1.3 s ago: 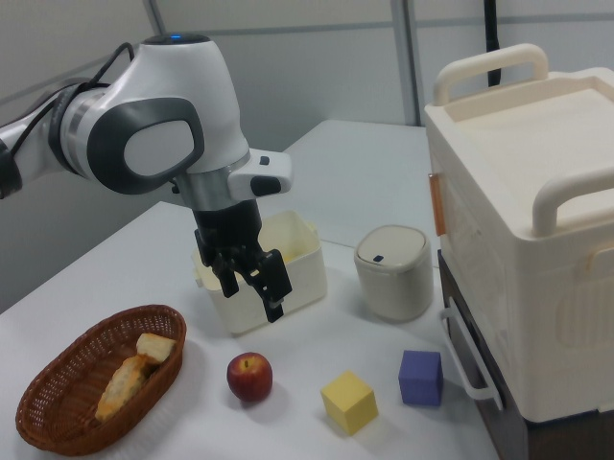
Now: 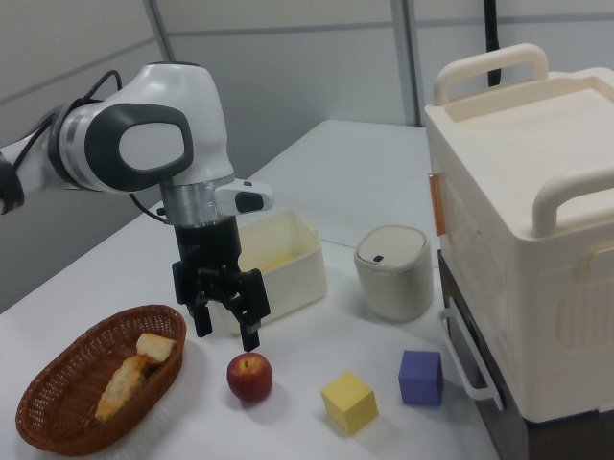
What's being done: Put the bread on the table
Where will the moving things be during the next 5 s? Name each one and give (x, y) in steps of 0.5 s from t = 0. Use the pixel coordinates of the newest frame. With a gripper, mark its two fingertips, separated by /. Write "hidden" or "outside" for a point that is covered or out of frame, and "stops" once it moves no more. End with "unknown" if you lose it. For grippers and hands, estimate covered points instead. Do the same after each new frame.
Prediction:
small bread slice: (156, 350) (156, 350) (156, 350) (156, 350) (156, 350) (156, 350) (156, 350) (156, 350) (157, 338) (159, 322) (169, 321)
gripper: (251, 348)/(208, 335) (256, 344)/(213, 332) (281, 338)/(237, 320) (301, 355)/(257, 338) (236, 344)/(197, 327) (179, 332)/(137, 324) (164, 357)/(123, 352) (171, 355)/(136, 351) (157, 347)/(142, 346) (155, 324)/(139, 322) (169, 328)/(152, 323)

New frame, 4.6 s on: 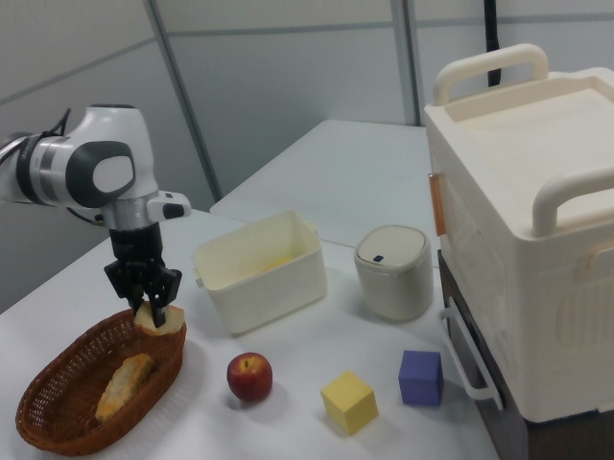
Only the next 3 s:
small bread slice: (159, 318) (173, 322) (207, 329) (221, 387) (231, 446) stops
gripper: (160, 325)/(144, 321) (173, 328)/(156, 324) (208, 338)/(191, 331) (239, 348)/(209, 333) (254, 339)/(213, 322) (264, 324)/(223, 306) (265, 323)/(223, 305)

